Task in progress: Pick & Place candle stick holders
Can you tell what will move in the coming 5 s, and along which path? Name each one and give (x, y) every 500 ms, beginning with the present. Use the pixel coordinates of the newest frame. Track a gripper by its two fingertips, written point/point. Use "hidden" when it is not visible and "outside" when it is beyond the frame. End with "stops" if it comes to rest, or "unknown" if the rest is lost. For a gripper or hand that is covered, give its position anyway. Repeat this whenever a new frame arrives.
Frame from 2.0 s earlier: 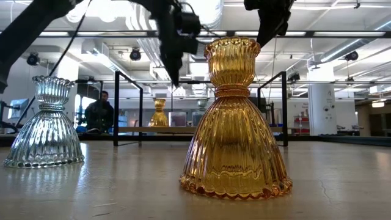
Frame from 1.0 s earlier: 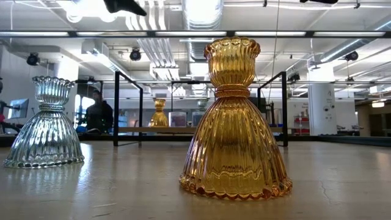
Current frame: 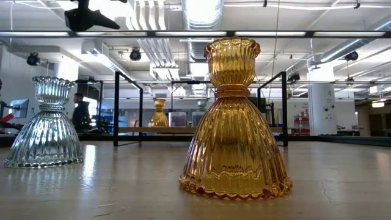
clear ribbed glass candlestick holder: hidden hidden hidden hidden hidden hidden hidden hidden (266, 57) (259, 75) (252, 91)
robot's left gripper: (120, 28)/(127, 3) (119, 32)/(126, 15) (113, 39)/(118, 27) (113, 38)/(118, 28) (115, 37)/(120, 26) (115, 37)/(120, 26) (115, 36)/(120, 27) stops
robot's right gripper: outside outside outside outside outside outside outside (343, 34)/(344, 36) (268, 42)/(269, 43) (261, 63)/(261, 63) (254, 77)/(254, 78)

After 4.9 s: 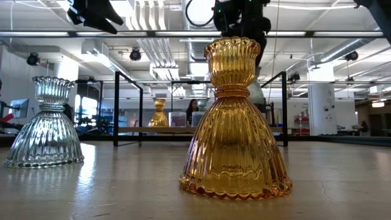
clear ribbed glass candlestick holder: (252, 89) (252, 98) (252, 105) (251, 107) stops
robot's right gripper: (253, 74)/(253, 74) (250, 85)/(250, 86) (251, 95)/(251, 96) (251, 101)/(251, 101) (249, 102)/(249, 102) (250, 102)/(250, 103) (249, 93)/(249, 95) (252, 41)/(253, 47) outside outside/(209, 1) outside/(219, 27)

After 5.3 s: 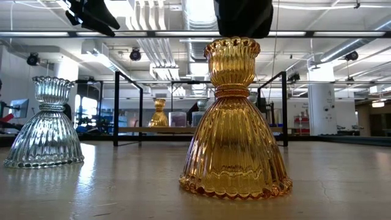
amber ribbed glass candlestick holder: (235, 120) (247, 120) (263, 117) (217, 73) (195, 69) (203, 91) (203, 105) (203, 107) stops
robot's right gripper: (231, 16)/(233, 47) (244, 59)/(243, 84) (251, 77)/(251, 79) (214, 54)/(214, 55) (199, 55)/(199, 56) (208, 80)/(209, 80) (206, 95)/(207, 96) (204, 98)/(205, 98) (205, 98)/(206, 98) (204, 98)/(208, 99) (201, 91)/(206, 93)

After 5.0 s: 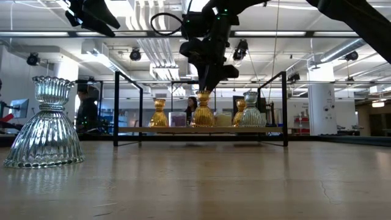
clear ribbed glass candlestick holder: (46, 123) (46, 123) (46, 123) (46, 123) (47, 123) (52, 123) (56, 123) (70, 104) (130, 90) (152, 93) (159, 99)
robot's left gripper: (115, 37)/(120, 28) (116, 35)/(115, 22) (97, 44)/(79, 20) (71, 69)/(34, 43) (86, 86)/(50, 65) (87, 101)/(54, 83) (80, 110)/(59, 99) (79, 88)/(75, 86) (134, 75)/(134, 73) (148, 82)/(149, 81) (160, 88)/(160, 87)
robot's right gripper: (201, 91)/(206, 93) (205, 49)/(209, 52) (230, 7)/(232, 10) (241, 26)/(244, 28) (237, 29)/(240, 31) stops

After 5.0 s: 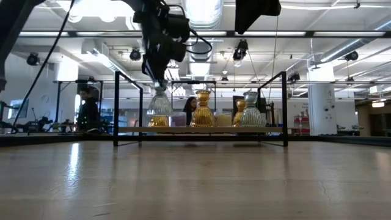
clear ribbed glass candlestick holder: (159, 99) (155, 106) (155, 109) stops
robot's left gripper: (160, 88)/(160, 87) (157, 95)/(157, 94) (157, 97)/(157, 96) (154, 101)/(154, 100) (153, 102)/(153, 101) (152, 103)/(152, 102) (153, 92)/(154, 90) (162, 20)/(161, 14) outside outside (88, 15)/(83, 10)
robot's right gripper: (238, 32)/(240, 33) (238, 32)/(240, 34) (238, 32)/(240, 34) (238, 32)/(240, 34) (238, 32)/(240, 34) (238, 32)/(240, 34) (238, 32)/(240, 34) (242, 17)/(243, 18) outside outside (301, 4)/(301, 4)

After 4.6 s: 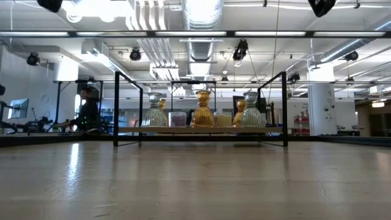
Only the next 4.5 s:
robot's left gripper: outside (90, 21)/(85, 16) (81, 21)/(75, 16) (105, 51)/(102, 47) (107, 66)/(104, 63) stops
robot's right gripper: outside (306, 5)/(306, 5) (325, 11)/(325, 11) (320, 25)/(320, 25) (321, 26)/(321, 26) (317, 48)/(316, 48) (306, 61)/(306, 61) (305, 67)/(305, 67) stops

